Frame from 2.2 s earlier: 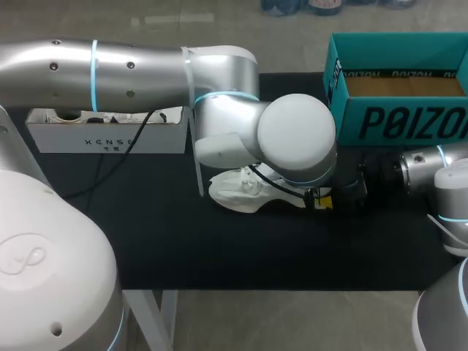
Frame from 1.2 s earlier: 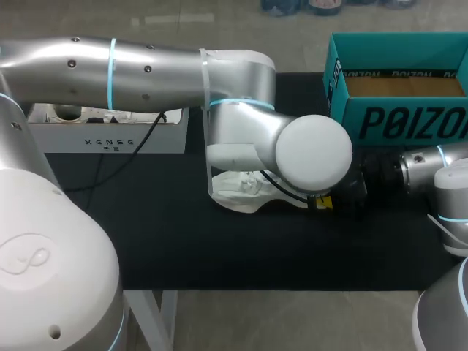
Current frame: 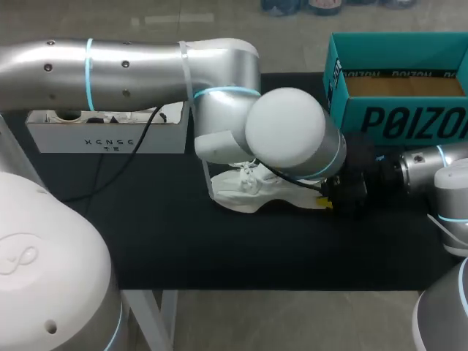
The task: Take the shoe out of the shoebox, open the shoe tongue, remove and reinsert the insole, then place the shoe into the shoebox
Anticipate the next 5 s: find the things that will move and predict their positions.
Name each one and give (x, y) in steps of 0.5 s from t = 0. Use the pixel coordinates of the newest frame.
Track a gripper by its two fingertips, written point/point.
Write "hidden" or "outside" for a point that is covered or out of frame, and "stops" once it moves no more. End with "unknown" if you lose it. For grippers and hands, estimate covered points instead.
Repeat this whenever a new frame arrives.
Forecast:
blue and black insole: (325, 173) (317, 130) (284, 95) (271, 75) (259, 56) (265, 44) (269, 42) (273, 45) stops
robot's left gripper: (335, 170)/(335, 171) (326, 111)/(326, 113) (285, 80)/(285, 82) (270, 58)/(269, 59) (242, 29)/(242, 29) (253, 3)/(253, 3) (262, 6)/(261, 6) (265, 10)/(264, 10) stops
robot's right gripper: (317, 201)/(314, 177) (317, 201)/(314, 177) (317, 201)/(314, 177) (317, 201)/(314, 177) (317, 201)/(314, 177) (317, 201)/(314, 177) (317, 201)/(314, 177) (317, 202)/(314, 176) (336, 195)/(334, 167) (369, 175)/(364, 144) (367, 166)/(355, 135)

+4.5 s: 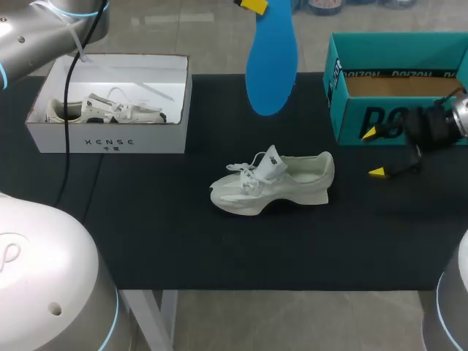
white sneaker: (272, 183) (272, 183) (272, 183) (272, 183) (272, 183) (273, 183) (273, 183) (274, 184) (273, 184) (275, 183) (288, 173)
robot's left gripper: (265, 10)/(264, 10) (265, 10)/(264, 10) (265, 10)/(264, 10) outside stops
robot's right gripper: (369, 175)/(364, 144) (367, 166)/(355, 135) (367, 165)/(355, 134) (363, 164)/(350, 133) (345, 162)/(332, 131) (324, 167)/(311, 139) (316, 173)/(305, 146) (308, 176)/(299, 150) (302, 177)/(297, 159) (298, 168)/(298, 167) (311, 147)/(311, 146)

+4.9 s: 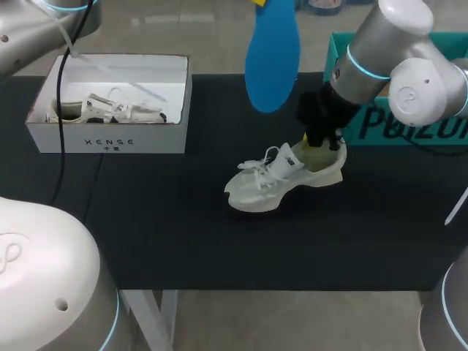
white sneaker: (285, 174) (300, 169) (309, 168) (308, 166) (300, 165) (314, 172) (324, 179) (308, 187) (302, 200) stops
robot's right gripper: (306, 150)/(306, 148) (320, 143)/(319, 142) (333, 140)/(333, 138) (328, 154)/(328, 153) (327, 157)/(328, 156) (348, 188)/(350, 188) (347, 200)/(348, 201) (331, 207)/(333, 207) (319, 212)/(328, 215) (309, 182)/(343, 194) (318, 182)/(353, 195)

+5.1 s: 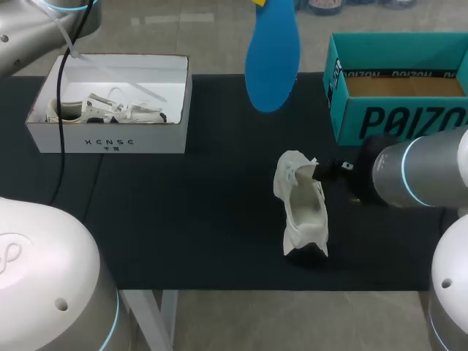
blue and black insole: (273, 42) (273, 42) (273, 42) (273, 42) (273, 42) (273, 42) (273, 42) (273, 42) (276, 41) (281, 59) (287, 86)
robot's left gripper: (266, 1)/(265, 1) (266, 1)/(265, 1) (266, 1)/(265, 1) (266, 1)/(265, 1) (266, 1)/(265, 1) (266, 1)/(265, 1) (266, 1)/(265, 1) (266, 1)/(265, 1) (268, 2)/(268, 2) (273, 36)/(273, 37) (282, 73)/(282, 74)
robot's right gripper: (316, 179)/(350, 194) (325, 174)/(352, 199) (332, 164)/(349, 197) (338, 161)/(343, 199) (331, 160)/(331, 199) (325, 151)/(324, 188) (320, 134)/(321, 171) (304, 121)/(307, 156) stops

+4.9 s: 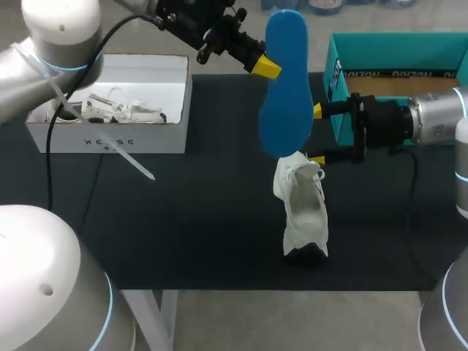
blue and black insole: (286, 86) (291, 85) (291, 85) (303, 105) (306, 128) (307, 137) (308, 144) (305, 148) (296, 148) (303, 148) (304, 153)
robot's left gripper: (278, 72)/(277, 73) (284, 71)/(284, 72) (284, 71)/(284, 72) (304, 94)/(302, 95) (299, 121)/(298, 123) (315, 126)/(314, 128) (317, 136)/(316, 138) (308, 152)/(307, 153) (295, 152)/(294, 154) (300, 151)/(299, 153) (314, 149)/(302, 163)
robot's right gripper: (302, 120)/(306, 154) (302, 120)/(306, 154) (302, 120)/(306, 154) (302, 120)/(306, 154) (302, 120)/(306, 154) (302, 120)/(306, 154) (302, 120)/(306, 154) (302, 120)/(306, 154) (302, 122)/(306, 153) (304, 135)/(304, 140) (304, 137)/(304, 139)

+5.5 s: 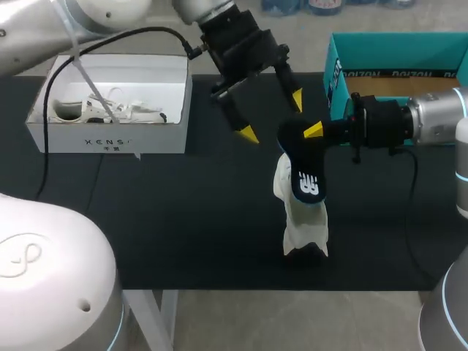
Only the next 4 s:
robot's left gripper: (295, 115)/(258, 142) (287, 114)/(245, 128) (288, 112)/(246, 122) (290, 100)/(247, 112) (288, 84)/(244, 97) (291, 89)/(249, 102) (291, 89)/(249, 102) (291, 89)/(249, 102) (320, 72)/(275, 96)

